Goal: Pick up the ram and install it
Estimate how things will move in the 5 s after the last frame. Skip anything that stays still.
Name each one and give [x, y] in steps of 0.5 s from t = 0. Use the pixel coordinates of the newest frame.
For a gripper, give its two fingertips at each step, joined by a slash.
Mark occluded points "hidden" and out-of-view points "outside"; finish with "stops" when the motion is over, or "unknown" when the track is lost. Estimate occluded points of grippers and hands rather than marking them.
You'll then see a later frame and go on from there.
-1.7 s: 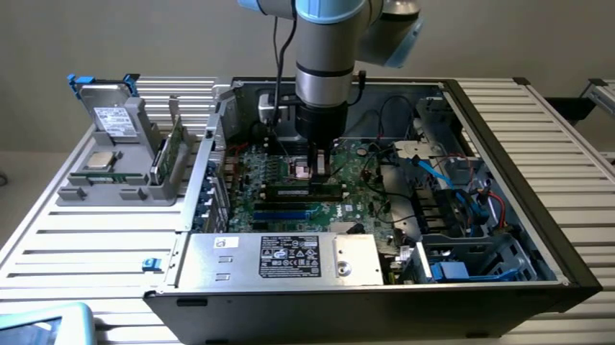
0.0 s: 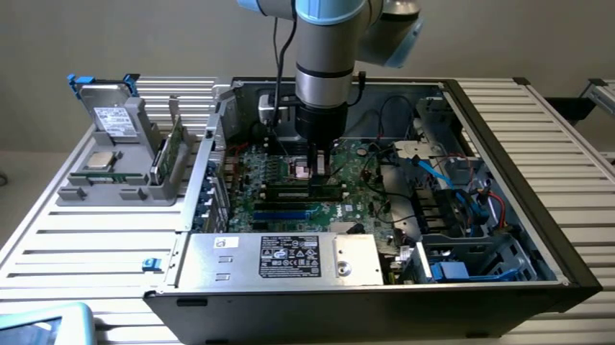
gripper: [314, 187]/[315, 191] [314, 185]/[314, 189] [314, 182]/[315, 186] [315, 181]/[316, 185] [317, 179]/[317, 183] [317, 179]/[318, 183] [319, 179]/[320, 183] [321, 178]/[321, 183] stops

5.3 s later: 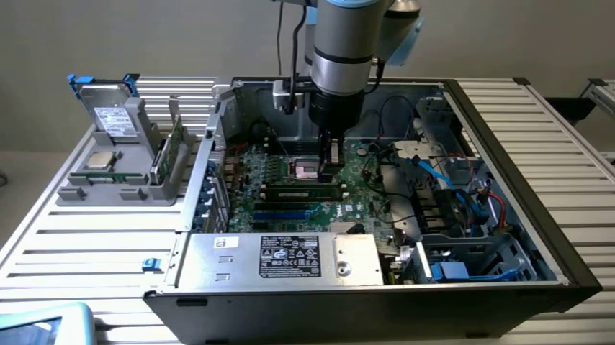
gripper: [324, 175]/[324, 180] [324, 175]/[324, 179] [324, 177]/[324, 177] [324, 177]/[324, 178] [325, 180]/[325, 181] [329, 180]/[329, 181] [329, 181]/[329, 182] [329, 183]/[329, 183] stops

